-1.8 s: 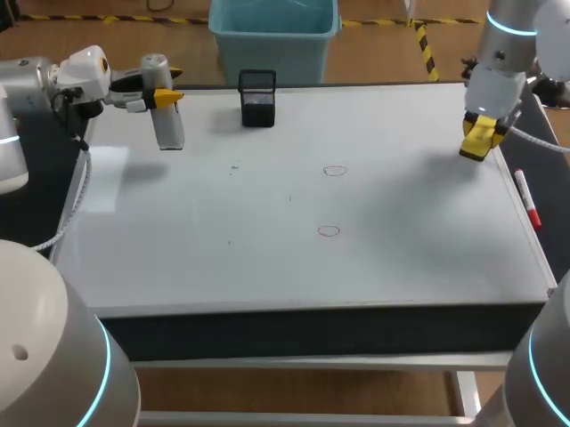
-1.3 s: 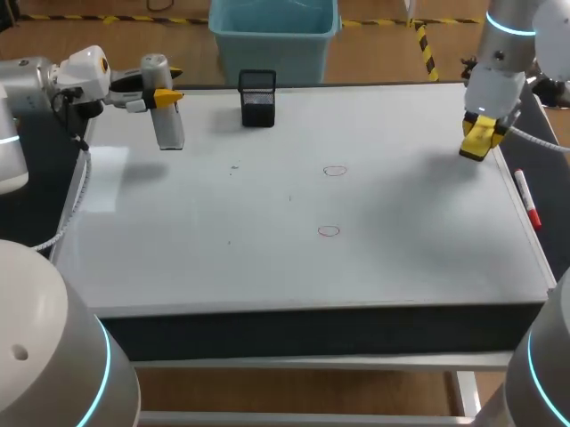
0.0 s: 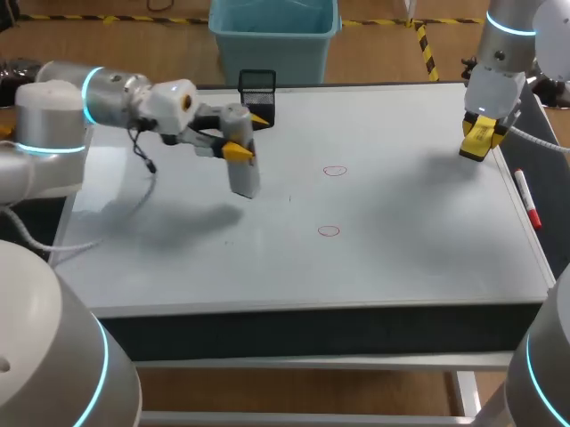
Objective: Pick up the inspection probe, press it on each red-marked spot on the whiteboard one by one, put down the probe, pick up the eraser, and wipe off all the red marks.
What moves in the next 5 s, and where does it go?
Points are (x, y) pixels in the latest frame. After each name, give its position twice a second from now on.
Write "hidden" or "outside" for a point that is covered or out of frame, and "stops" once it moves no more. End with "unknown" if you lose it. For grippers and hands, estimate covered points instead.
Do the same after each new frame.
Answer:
grey inspection probe: (240, 151) (277, 147) (300, 138) (318, 131) (327, 133) (334, 135) (333, 135) (326, 131) (296, 119) (261, 111) (208, 118)
robot's left gripper: (254, 136) (292, 132) (316, 123) (334, 116) (349, 117) (350, 121) (349, 122) (347, 118) (321, 100) (274, 94) (216, 104)

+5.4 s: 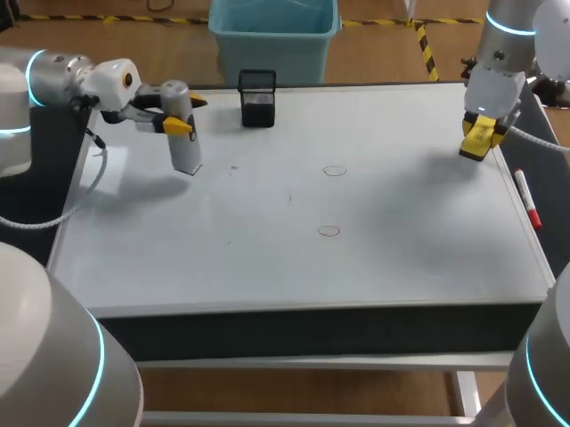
grey inspection probe: (181, 127) (166, 129) stops
yellow whiteboard eraser: (480, 136) (480, 136) (469, 140) (426, 157) (370, 161) (351, 164) (342, 166) (332, 168) (358, 165) (389, 156) (423, 144)
robot's left gripper: (193, 112) (175, 113) stops
robot's right gripper: (482, 138) (482, 138) (472, 141) (426, 158) (371, 161) (331, 165) (326, 168) (333, 168) (362, 164) (383, 159) (425, 141)

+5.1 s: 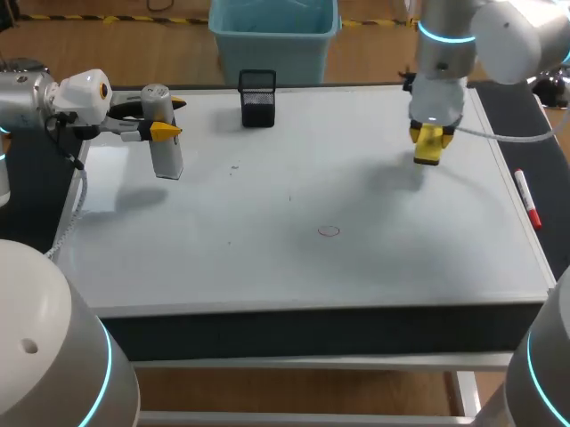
grey inspection probe: (162, 132) (162, 132) (162, 132) (164, 133) (186, 149) (236, 173) (286, 182) (319, 189) (326, 193) stops
yellow whiteboard eraser: (430, 141) (453, 146) (467, 147) (472, 148) stops
robot's left gripper: (175, 114) (175, 114) (175, 114) (175, 114) (194, 132) (255, 163) (315, 176) (338, 178) (344, 182) stops
robot's right gripper: (432, 141) (460, 148) (472, 148) stops

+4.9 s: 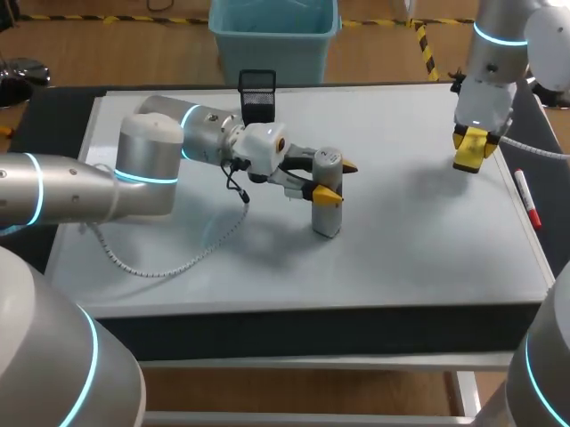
grey inspection probe: (327, 192) (328, 191) (322, 178) (297, 161) (243, 141) (196, 131) (161, 123) (155, 123) stops
yellow whiteboard eraser: (472, 148) (472, 148) (472, 148) (472, 148) (472, 148) (472, 148) (472, 148) (472, 148) (460, 153) (405, 178) (353, 203)
robot's left gripper: (344, 181) (345, 180) (345, 177) (318, 146) (259, 127) (203, 113) (172, 108) (167, 107) stops
robot's right gripper: (474, 149) (474, 149) (474, 149) (474, 149) (474, 149) (474, 149) (474, 149) (474, 149) (465, 151) (409, 169) (351, 208)

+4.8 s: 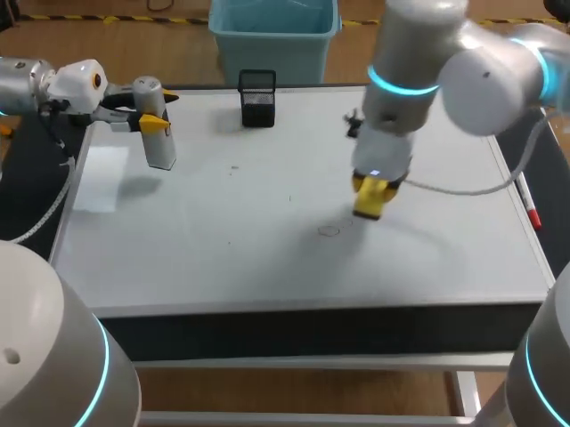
yellow whiteboard eraser: (372, 193) (324, 218) (316, 225) (317, 227) (323, 229) (338, 229) (356, 225) (379, 207) (396, 190) (407, 174) (418, 158)
robot's right gripper: (375, 192) (322, 220) (312, 223) (314, 228) (325, 228) (339, 228) (358, 226) (377, 210) (403, 193) (410, 196) (425, 170)

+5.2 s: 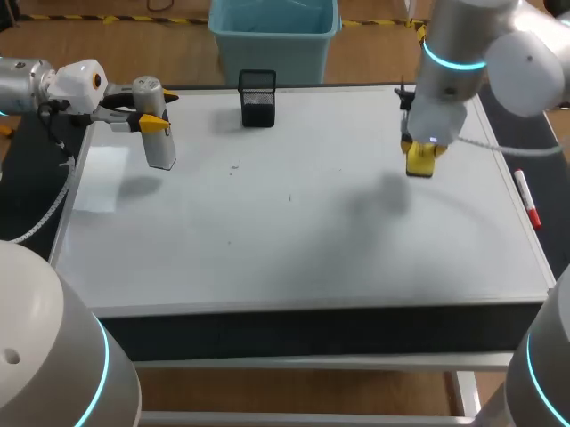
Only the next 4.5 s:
yellow whiteboard eraser: (422, 152) (405, 122) (389, 109) (379, 101) (375, 97) (370, 97) (368, 99) stops
robot's right gripper: (422, 150) (405, 118) (389, 108) (378, 98) (374, 95) (371, 96) (370, 99) (369, 101) (373, 98) (392, 93)

